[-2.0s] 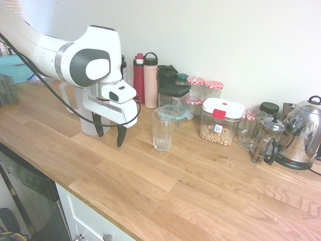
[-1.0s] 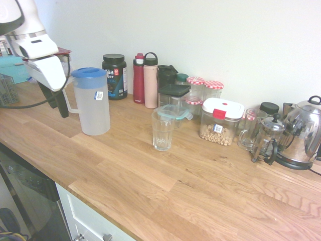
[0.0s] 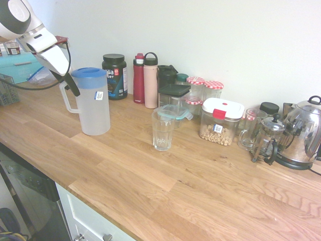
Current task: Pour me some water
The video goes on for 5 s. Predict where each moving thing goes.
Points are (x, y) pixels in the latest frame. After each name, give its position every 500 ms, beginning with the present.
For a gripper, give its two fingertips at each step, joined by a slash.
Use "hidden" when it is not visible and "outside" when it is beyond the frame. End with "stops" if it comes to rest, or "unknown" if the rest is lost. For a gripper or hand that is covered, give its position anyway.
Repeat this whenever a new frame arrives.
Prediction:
translucent pitcher with blue lid: (91, 101) (91, 101) (91, 101) (89, 100) (82, 98) (89, 109) (113, 129) (154, 132) (183, 124) (195, 121) (195, 129)
gripper: (78, 93)/(68, 87) (78, 94)/(70, 88) (74, 93)/(70, 89) (75, 92)/(73, 91) (65, 87)/(64, 86) (74, 99)/(72, 98) (106, 118)/(103, 118) (173, 129)/(170, 129) (199, 109)/(197, 109) (201, 97)/(199, 98) (196, 103)/(195, 104)

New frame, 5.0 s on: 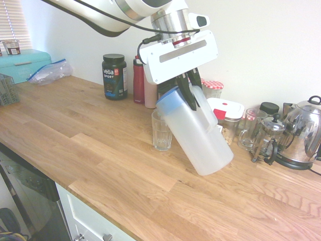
translucent pitcher with blue lid: (195, 129) (195, 125) (198, 128) (190, 117) (184, 106) (188, 117) (157, 112) (113, 91) (80, 82) (86, 89) (90, 93)
gripper: (196, 103)/(195, 104) (191, 99)/(189, 100) (193, 100)/(191, 101) (192, 90)/(190, 92) (192, 84)/(190, 85) (194, 109)/(191, 109) (149, 107)/(147, 106) (92, 88)/(90, 87) (62, 80)/(61, 80) (66, 85)/(65, 85) (75, 86)/(74, 86)

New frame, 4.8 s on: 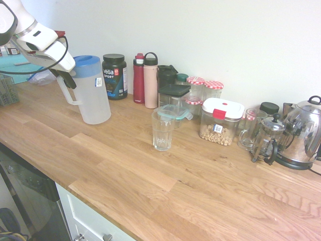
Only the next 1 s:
translucent pitcher with blue lid: (88, 90) (92, 96) (92, 99)
gripper: (71, 85)/(70, 85) (76, 89)/(75, 89) (75, 93)/(73, 92)

